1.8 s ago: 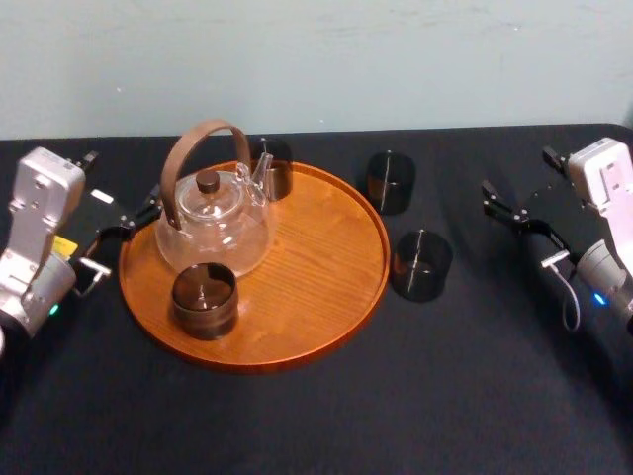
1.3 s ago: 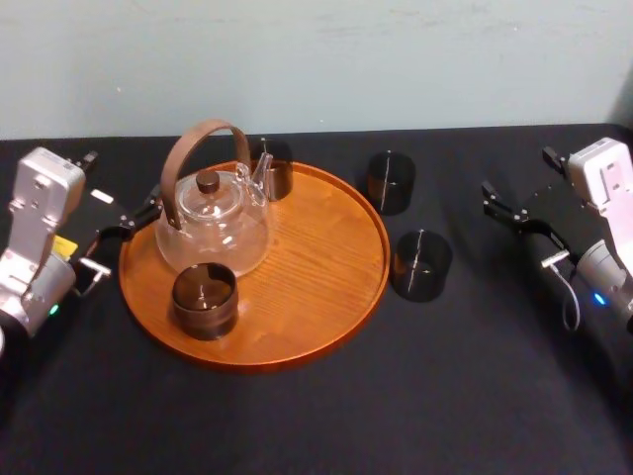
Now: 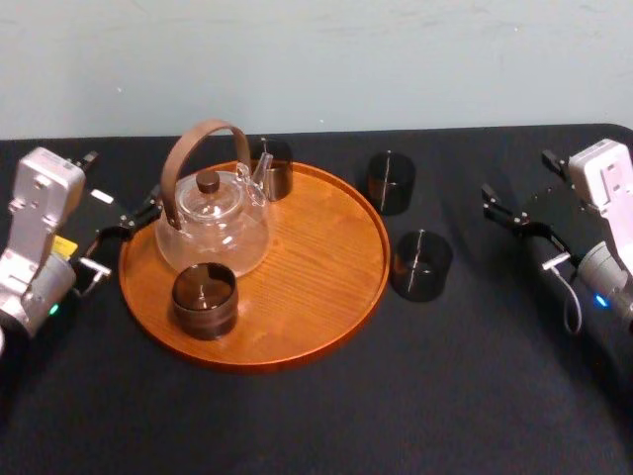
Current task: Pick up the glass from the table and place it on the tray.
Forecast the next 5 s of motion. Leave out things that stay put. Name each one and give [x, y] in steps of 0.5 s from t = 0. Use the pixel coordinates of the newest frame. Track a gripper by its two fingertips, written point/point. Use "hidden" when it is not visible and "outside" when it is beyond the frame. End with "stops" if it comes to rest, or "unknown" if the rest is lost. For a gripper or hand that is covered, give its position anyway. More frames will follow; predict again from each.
robot's right gripper: [489, 191]/[544, 162] [491, 216]/[544, 185] [486, 259]/[534, 227] [461, 291]/[503, 256] [430, 302]/[469, 265] [418, 292]/[458, 258] [409, 286]/[448, 253] [405, 273]/[445, 243] [399, 276]/[437, 245] [400, 281]/[439, 251] [401, 280]/[437, 252]

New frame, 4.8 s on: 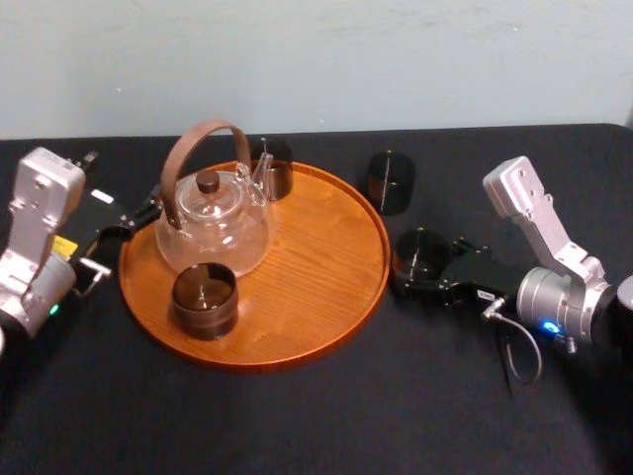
smoky glass cup: [419, 264] [419, 264] [416, 247] [413, 230] [400, 215] [372, 203] [347, 194] [328, 198] [322, 209] [319, 218] [320, 221]
robot's right gripper: [401, 280]/[438, 251] [401, 280]/[437, 252] [407, 276]/[442, 248] [409, 252]/[444, 222] [378, 233]/[413, 203] [351, 219]/[387, 191] [328, 211]/[363, 182] [308, 212]/[343, 182] [302, 226]/[335, 196] [301, 235]/[334, 204] [303, 240]/[335, 207]

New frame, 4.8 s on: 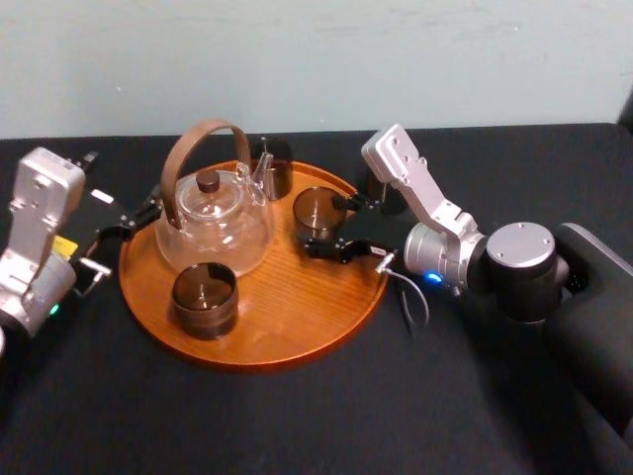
robot's right gripper: [301, 238]/[334, 207] [303, 240]/[335, 207] [302, 242]/[338, 206] [301, 242]/[337, 205] [322, 243]/[359, 207] [366, 260]/[401, 221] [407, 231]/[448, 200] [403, 206]/[447, 183] [388, 200]/[430, 178] [376, 196]/[418, 174] [382, 193]/[424, 172]

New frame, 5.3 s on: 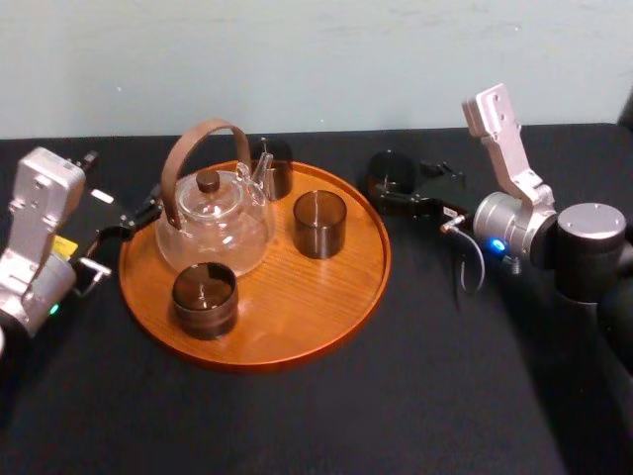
smoky glass cup: [390, 183] [390, 183] [390, 181] [389, 181] [389, 181] [389, 181] [389, 181] [398, 177] [399, 208] [400, 238] [401, 269]
robot's right gripper: [380, 193]/[422, 173] [375, 192]/[417, 173] [373, 189]/[414, 170] [367, 188]/[408, 169] [367, 187]/[408, 167] [369, 186]/[406, 168] [369, 186]/[406, 168] [376, 182]/[414, 163] [408, 213]/[445, 188] [407, 259]/[438, 224] [379, 287]/[406, 246]

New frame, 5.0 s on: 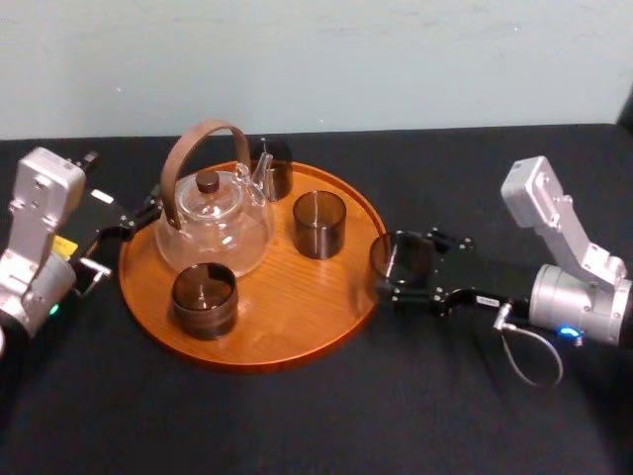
smoky glass cup: [401, 269] [349, 276] [315, 274] [300, 273] [296, 273] [296, 277] [295, 279] stops
robot's right gripper: [379, 287]/[406, 246] [329, 296]/[355, 250] [295, 292]/[321, 248] [280, 290]/[306, 247] [276, 290]/[302, 248] [276, 295]/[302, 254] [277, 296]/[302, 255] [276, 298]/[304, 253] [306, 295]/[335, 251] [361, 297]/[390, 253] [406, 225]/[445, 193]

